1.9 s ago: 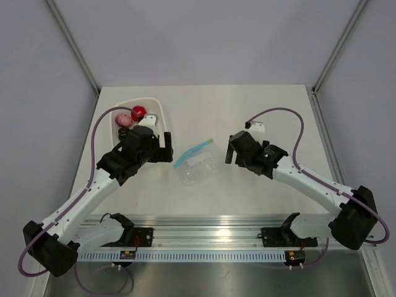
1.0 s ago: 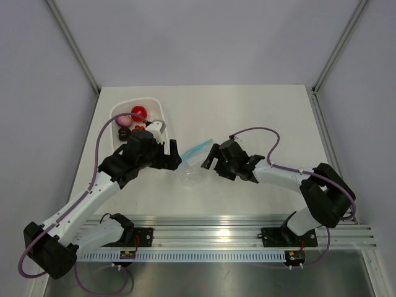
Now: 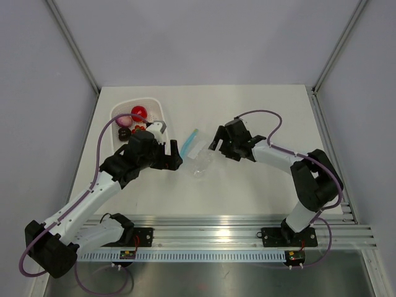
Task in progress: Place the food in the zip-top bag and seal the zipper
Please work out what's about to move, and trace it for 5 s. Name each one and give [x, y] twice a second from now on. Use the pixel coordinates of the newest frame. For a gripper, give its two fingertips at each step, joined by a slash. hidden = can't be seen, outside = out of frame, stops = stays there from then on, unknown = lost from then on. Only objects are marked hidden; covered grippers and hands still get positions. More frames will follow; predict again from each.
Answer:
clear zip-top bag with blue zipper: [199, 154] [200, 154] [206, 159] [209, 162] [210, 164] [208, 164] [203, 146] [194, 152] [196, 152] [197, 157] [196, 159]
robot's left gripper: [161, 158]/[181, 160] [157, 160]/[178, 162] [166, 162]/[185, 165] [186, 173]/[199, 169] [197, 175]/[204, 168] [201, 164]/[201, 163] [197, 148]/[197, 148] [190, 158]/[190, 158] [191, 159]/[191, 159] stops
robot's right gripper: [210, 148]/[226, 155] [208, 163]/[208, 163] [216, 159]/[216, 159] [218, 168]/[218, 168] [219, 167]/[219, 167] [219, 169]/[219, 169] [220, 174]/[233, 173] [214, 142]/[228, 144] [195, 146]/[210, 148] [194, 150]/[204, 152] [192, 149]/[205, 151]

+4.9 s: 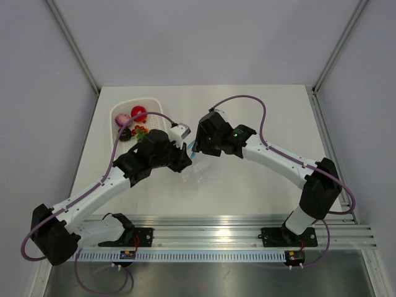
clear zip-top bag with blue zipper: [196, 159] [196, 160] [202, 160] [203, 158] [202, 157] [202, 155] [203, 152] [206, 150] [205, 150] [202, 149] [201, 151]
robot's left gripper: [191, 162]/[191, 162] [192, 164]/[192, 164] [180, 157]/[196, 165] [188, 154]/[203, 158] [198, 156]/[198, 157] [193, 152]/[193, 152] [189, 152]/[190, 152] [176, 140]/[191, 139] [142, 123]/[161, 117] [115, 126]/[132, 117] [116, 133]/[131, 126]
robot's right gripper: [193, 149]/[205, 151] [191, 152]/[202, 155] [202, 156]/[202, 156] [205, 153]/[205, 153] [206, 153]/[211, 153] [216, 158]/[217, 158] [221, 148]/[221, 148] [215, 144]/[215, 144] [211, 143]/[211, 143] [208, 141]/[208, 141] [207, 143]/[207, 143]

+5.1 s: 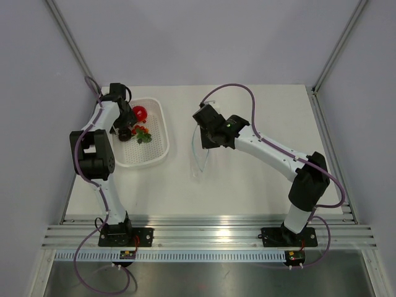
clear zip-top bag with blue zipper: [201, 152] [201, 154] [201, 154] [195, 151] [188, 148] [180, 145] [180, 147] [185, 143] [186, 142] [185, 145] [182, 149]
dark purple round fruit: [124, 134] [125, 134] [127, 133] [124, 127] [135, 124] [155, 126] [169, 131] [172, 138] [172, 143] [172, 148] [171, 148]
robot's left gripper: [115, 133]/[130, 126] [118, 135]/[133, 128] [121, 136]/[133, 131] [119, 135]/[131, 130] [131, 130]/[142, 125] [152, 128]/[162, 125] [166, 134]/[174, 131] [170, 141]/[178, 137] [169, 145]/[178, 140] [169, 150]/[179, 146] [167, 148]/[177, 144]
robot's right gripper: [207, 144]/[207, 144] [207, 147]/[207, 147] [207, 146]/[207, 146] [205, 146]/[205, 146] [188, 135]/[188, 135] [183, 136]/[183, 136] [183, 139]/[183, 139] [183, 137]/[183, 137] [179, 137]/[179, 137] [177, 138]/[177, 138] [177, 144]/[177, 144]

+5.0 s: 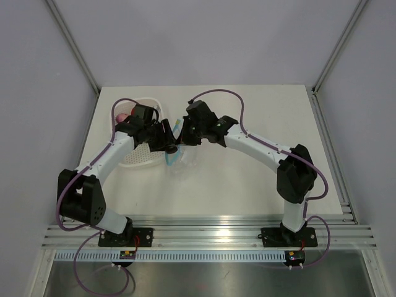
clear zip-top bag with blue zipper: [182, 150] [184, 153] [188, 152] [185, 152] [176, 151] [165, 151] [159, 150] [158, 152] [162, 156] [165, 158] [172, 153]
dark purple round fruit: [171, 148] [173, 151] [176, 149] [174, 149] [168, 146] [160, 141] [156, 140] [156, 142] [161, 150] [171, 165] [177, 161]
robot's left gripper: [167, 148]/[178, 144] [170, 151]/[181, 148] [176, 149]/[186, 146] [174, 149]/[186, 146] [167, 148]/[179, 145] [151, 142]/[168, 139] [147, 139]/[164, 137] [151, 133]/[164, 132] [146, 130]/[154, 128] [146, 151]/[152, 148] [156, 148]/[156, 148]
robot's right gripper: [177, 144]/[177, 144] [178, 146]/[178, 146] [180, 144]/[180, 144] [180, 143]/[180, 143] [173, 142]/[173, 142] [164, 137]/[164, 137] [161, 135]/[161, 135] [161, 137]/[161, 137] [162, 145]/[162, 145] [163, 146]/[163, 146] [174, 144]/[174, 144]

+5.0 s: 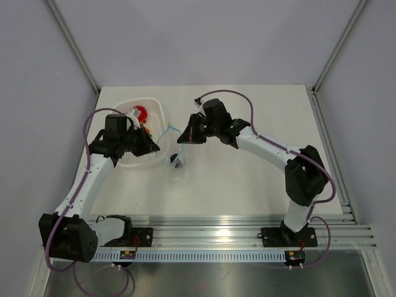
clear zip-top bag with blue zipper: [173, 153] [189, 153] [192, 154] [199, 154] [198, 152] [196, 152] [196, 152] [196, 152] [196, 152] [186, 144] [186, 144]
dark purple round fruit: [177, 161] [193, 161] [194, 161] [200, 159] [200, 156] [200, 158] [200, 158] [200, 158] [200, 158] [189, 150] [189, 150]
red round fruit: [139, 113] [139, 113] [139, 113] hidden [139, 113] [139, 113] [140, 114] [141, 114] [140, 121] [145, 118] [171, 126]
robot's left gripper: [159, 148]/[159, 148] [174, 146]/[174, 146] [177, 146]/[177, 146] [161, 123]/[172, 120] [132, 119]/[149, 113] [127, 107]/[144, 102] [131, 116]/[147, 112] [134, 120]/[148, 116] [134, 126]/[147, 123] [136, 123]/[151, 120] [165, 133]/[178, 133]
robot's right gripper: [179, 141]/[179, 141] [202, 140]/[205, 140] [206, 145]/[206, 145] [204, 140]/[204, 140] [201, 141]/[201, 141] [197, 141]/[197, 141] [196, 141]/[196, 141] [196, 141]/[196, 141] [196, 141]/[196, 141] [188, 133]/[188, 133] [187, 134]/[187, 134]

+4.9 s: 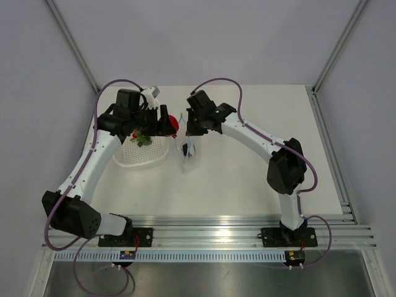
clear zip-top bag with blue zipper: [186, 144] [186, 146] [189, 148] [187, 150] [182, 153] [183, 158] [186, 159] [185, 149] stops
dark purple round fruit: [189, 150] [189, 150] [197, 151] [195, 152] [190, 155] [189, 158] [192, 158] [188, 149] [190, 150] stops
red round fruit: [170, 125] [182, 134] [181, 142] [183, 147] [182, 151] [184, 157] [186, 167] [191, 164] stops
cherry tomato bunch with green leaves: [142, 137] [142, 137] hidden hidden hidden [142, 137] [142, 137] [142, 137] [142, 137] [142, 136] [144, 124]
robot's left gripper: [161, 131]/[175, 131] [175, 140]/[187, 140] [176, 149]/[188, 147] [174, 152]/[190, 149] [168, 143]/[180, 143] [142, 140]/[159, 135] [133, 144]/[151, 138] [133, 145]/[151, 139] [132, 142]/[144, 138] [139, 137]/[139, 137] [140, 126]/[140, 126]
robot's right gripper: [188, 134]/[188, 134] [191, 138]/[191, 138] [191, 138]/[191, 138] [185, 137]/[185, 137] [183, 140]/[183, 140] [188, 146]/[188, 146] [190, 141]/[190, 141] stops

